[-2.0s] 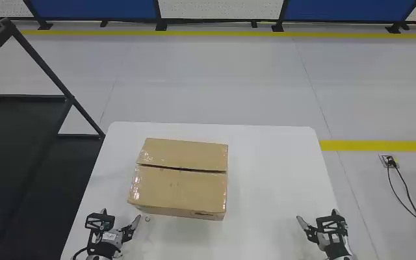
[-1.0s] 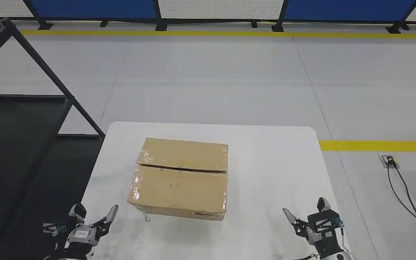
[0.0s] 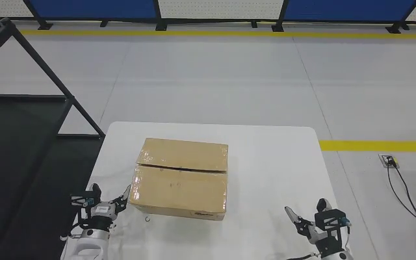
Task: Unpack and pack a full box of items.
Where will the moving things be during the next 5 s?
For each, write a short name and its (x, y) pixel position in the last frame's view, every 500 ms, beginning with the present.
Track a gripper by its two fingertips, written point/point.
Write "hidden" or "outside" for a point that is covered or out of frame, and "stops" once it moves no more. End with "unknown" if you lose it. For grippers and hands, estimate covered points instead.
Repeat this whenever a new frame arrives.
brown cardboard box: (180, 179) (185, 179) (196, 178) (198, 178) (198, 178) (198, 178) (198, 178) (198, 178) (206, 177) (212, 177) (212, 177)
robot's left gripper: (92, 186)/(133, 186) (101, 184)/(141, 187) (115, 183)/(155, 190) (92, 188)/(136, 195) (65, 169)/(107, 170) (75, 159)/(115, 161) (99, 144)/(136, 151) (124, 140)/(156, 152) (137, 138)/(168, 153) (146, 132)/(177, 149) (97, 139)/(135, 145)
robot's right gripper: (283, 209)/(323, 200) (280, 208)/(320, 198) (279, 205)/(319, 196) (277, 204)/(316, 194) (276, 203)/(315, 193) (283, 204)/(323, 196) (284, 205)/(324, 197) (287, 207)/(326, 200) (280, 204)/(318, 195) (281, 204)/(319, 195) (283, 203)/(313, 188)

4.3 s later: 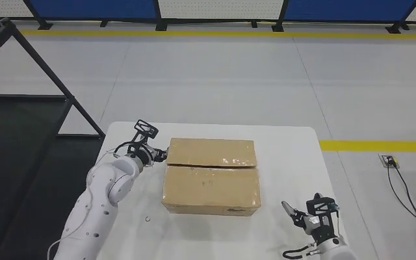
brown cardboard box: (211, 177) (212, 177) (213, 177) (213, 177) (213, 177) (213, 177) (213, 178) (213, 183) (213, 188) stops
robot's left gripper: (145, 134)/(176, 151) (115, 129)/(152, 138) (87, 148)/(128, 154) (91, 148)/(122, 159) (105, 153)/(130, 170) (111, 154)/(124, 164) (110, 154)/(123, 164) (123, 158)/(135, 173) (140, 185)/(153, 217) (147, 188)/(165, 215) (148, 187)/(166, 213)
robot's right gripper: (280, 204)/(318, 195) (278, 207)/(313, 193) (286, 200)/(317, 186) (275, 193)/(284, 179) (273, 185)/(273, 178) (266, 172)/(262, 171) (273, 182)/(260, 178) (277, 230)/(256, 209) (267, 243)/(251, 222) (264, 244)/(249, 222) (269, 229)/(251, 213)

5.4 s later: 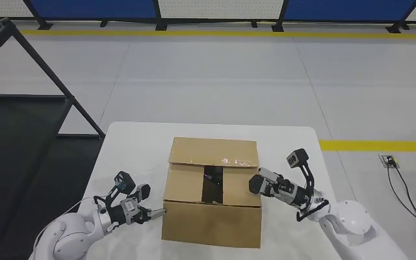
robot's left gripper: (148, 187)/(166, 213) (148, 187)/(166, 213) (148, 187)/(166, 213) (148, 187)/(166, 213) (148, 187)/(166, 213) (148, 187)/(166, 213) (148, 187)/(166, 213) (146, 184)/(165, 211) (120, 174)/(137, 199) (106, 171)/(118, 190) (106, 171)/(118, 189)
robot's right gripper: (261, 169)/(250, 182) (254, 159)/(247, 178) (256, 131)/(246, 152) (256, 124)/(245, 146) (237, 101)/(232, 128) (229, 97)/(232, 125) (226, 100)/(231, 128) (211, 114)/(214, 139) (209, 128)/(215, 151) (194, 148)/(210, 167) (189, 142)/(199, 164)

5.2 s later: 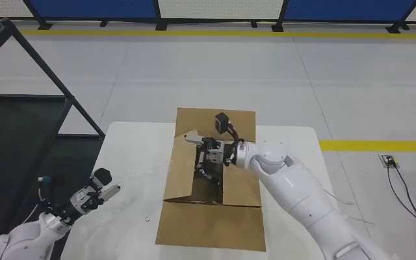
robot's left gripper: (106, 170)/(119, 189) (101, 170)/(114, 187) (97, 166)/(113, 183) (104, 168)/(120, 184) (109, 169)/(132, 180) (106, 171)/(132, 179) (109, 168)/(135, 176) (106, 152)/(133, 161) (107, 127)/(136, 147) (161, 139)/(181, 157) (157, 151)/(171, 162)
robot's right gripper: (186, 135)/(191, 159) (173, 134)/(176, 157) (151, 131)/(161, 155) (132, 137)/(145, 160) (131, 140)/(141, 160) (159, 130)/(156, 146) (181, 138)/(170, 150) (193, 148)/(184, 157) (217, 156)/(204, 163) (250, 168)/(228, 170) (249, 166)/(228, 169)

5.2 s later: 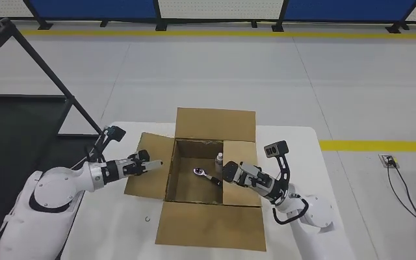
robot's left gripper: (147, 156)/(162, 164) (140, 163)/(152, 167) (146, 154)/(158, 163) (175, 148)/(195, 161) (209, 156)/(224, 160) (208, 163)/(223, 159) (217, 169)/(232, 162) (227, 163)/(243, 159) (243, 152)/(260, 152) (247, 152)/(266, 155) (217, 167)/(234, 166)
robot's right gripper: (243, 164)/(223, 168) (236, 162)/(218, 168) (236, 166)/(218, 170) (247, 177)/(227, 178) (267, 178)/(248, 184) (272, 188)/(249, 189) (280, 209)/(257, 202) (274, 219)/(253, 208) (287, 231)/(260, 208) (283, 233)/(260, 203) (274, 219)/(253, 195)

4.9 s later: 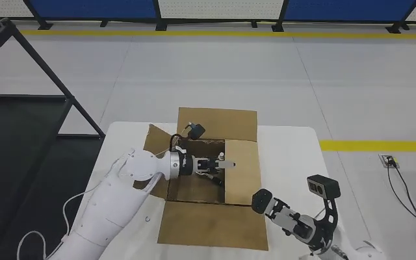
robot's left gripper: (218, 164)/(235, 164) (223, 169)/(240, 167) (235, 154)/(249, 153) (258, 149)/(277, 149) (270, 151)/(292, 151) (245, 134)/(258, 139) (152, 141)/(148, 167) (101, 162)/(79, 191) (83, 173)/(52, 208) stops
robot's right gripper: (276, 220)/(254, 195) (277, 220)/(256, 197) (279, 219)/(258, 196) (295, 203)/(274, 184) (280, 198)/(270, 184) (282, 182)/(280, 179) (279, 184)/(278, 188) (276, 179)/(274, 187) (269, 159)/(268, 167) (265, 148)/(267, 160) (260, 148)/(263, 157)

